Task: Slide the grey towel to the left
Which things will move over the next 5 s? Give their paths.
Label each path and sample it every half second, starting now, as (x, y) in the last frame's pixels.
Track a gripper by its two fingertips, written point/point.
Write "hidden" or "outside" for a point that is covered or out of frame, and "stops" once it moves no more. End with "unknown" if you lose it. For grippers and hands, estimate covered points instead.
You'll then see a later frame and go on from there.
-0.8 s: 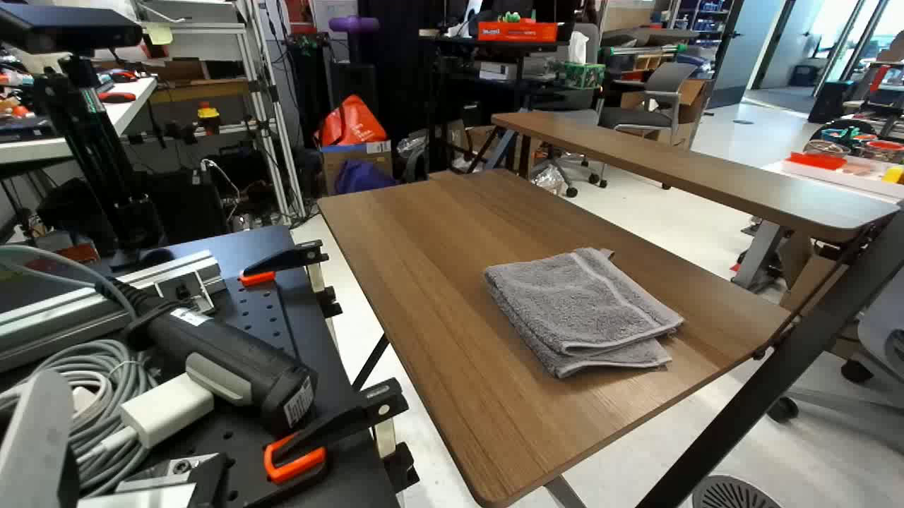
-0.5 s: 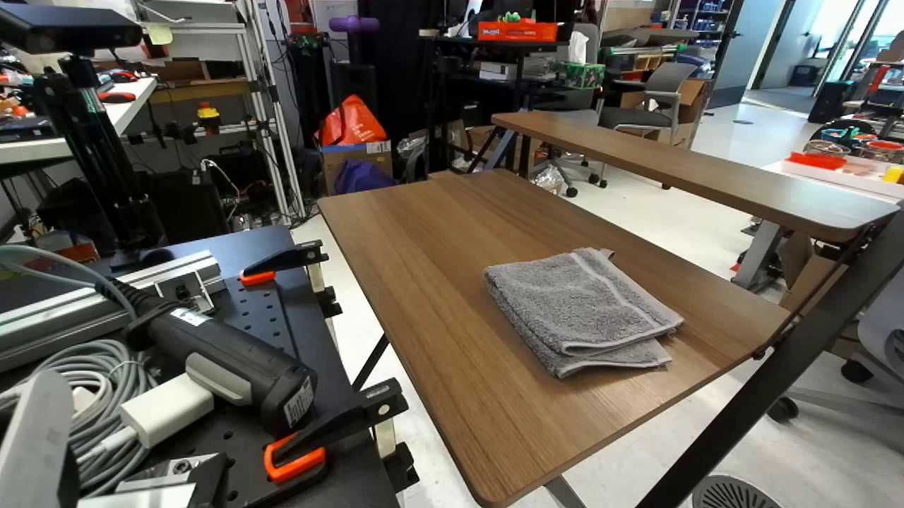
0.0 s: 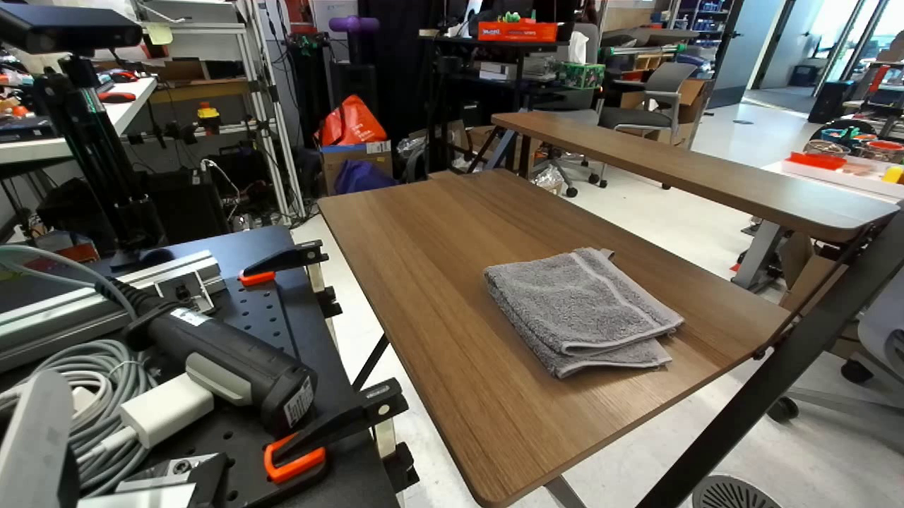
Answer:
folded grey towel: (581, 308) (581, 308) (581, 308) (581, 308) (581, 308) (581, 308) (581, 308) (580, 307) (565, 292) (550, 278) (531, 261)
gripper: outside outside outside (460, 56)/(456, 43) (537, 129)/(522, 102) (521, 195)/(530, 160) (552, 278)/(566, 239) (596, 308)/(608, 268) (591, 298)/(602, 263) (561, 285)/(569, 254) (522, 250)/(525, 224)

